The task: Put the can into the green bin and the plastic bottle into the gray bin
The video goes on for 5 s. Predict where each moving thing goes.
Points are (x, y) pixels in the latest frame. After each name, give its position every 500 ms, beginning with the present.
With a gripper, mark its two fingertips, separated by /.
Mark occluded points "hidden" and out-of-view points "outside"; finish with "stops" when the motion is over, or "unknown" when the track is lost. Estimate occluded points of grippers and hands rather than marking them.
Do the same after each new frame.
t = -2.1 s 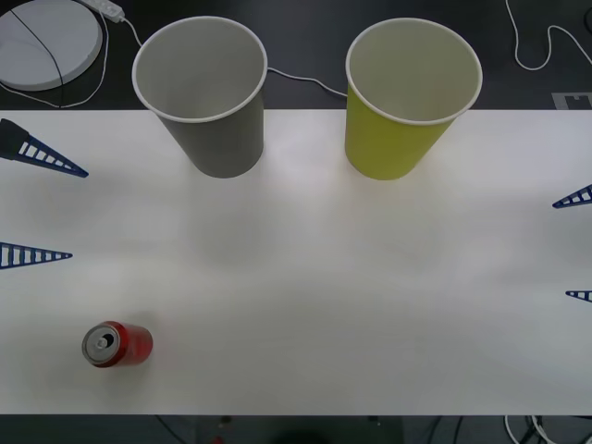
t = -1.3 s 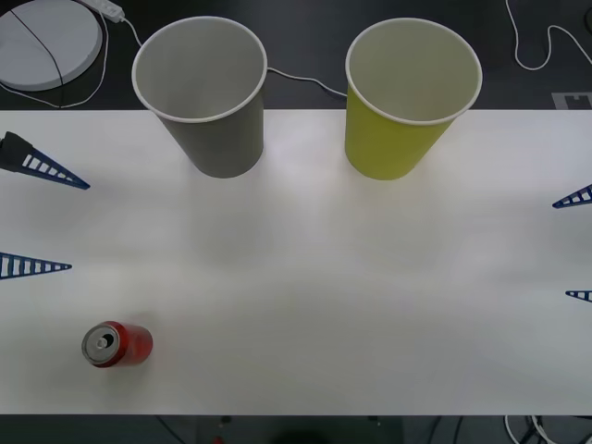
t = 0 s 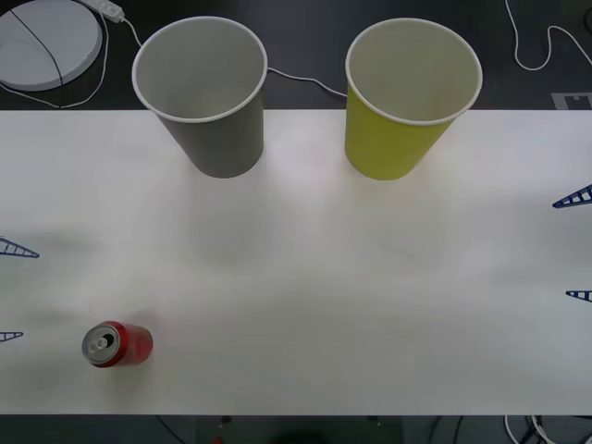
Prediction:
red soda can: (117, 344) (117, 344) (117, 344) (117, 344) (117, 344) (118, 344) (119, 341) (111, 326) (92, 298) (73, 266) (58, 232)
robot's left gripper: (20, 331)/(37, 259) (28, 378)/(50, 305) (58, 393)/(73, 321) (89, 390)/(96, 320) (123, 379)/(122, 313) (145, 374)/(141, 311) (144, 352)/(143, 329) (140, 340)/(139, 325) (117, 308)/(117, 292) (93, 274)/(93, 259) (83, 244)/(84, 229)

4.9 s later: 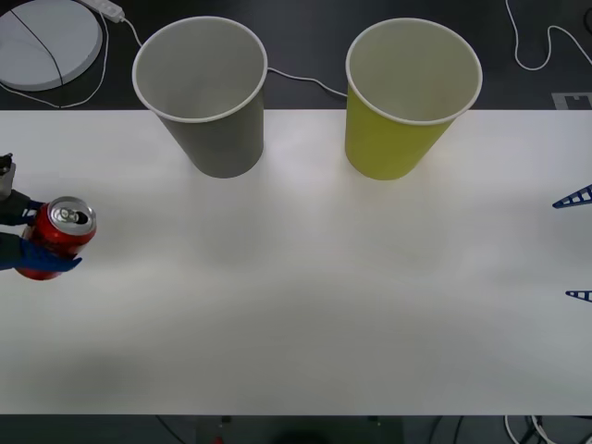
red soda can: (56, 239) (73, 190) (141, 106) (237, 40) (323, 4) (382, 0) (437, 0) (455, 18) (435, 73) (386, 122) (385, 126)
robot's left gripper: (83, 250)/(84, 235) (102, 207)/(102, 191) (175, 126)/(173, 112) (266, 57)/(259, 45) (348, 19)/(338, 7) outside outside (475, 22)/(462, 11) (494, 35)/(450, 0) (468, 6)/outside outside

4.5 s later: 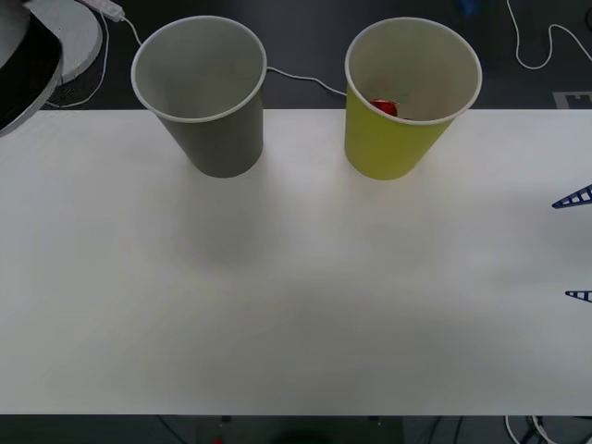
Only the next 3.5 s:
robot's left gripper: (466, 4)/outside outside (218, 38)/outside (105, 113)/(121, 38) (78, 197)/(91, 114) (78, 251)/(92, 170) (87, 276)/(101, 198) (102, 277)/(113, 201)

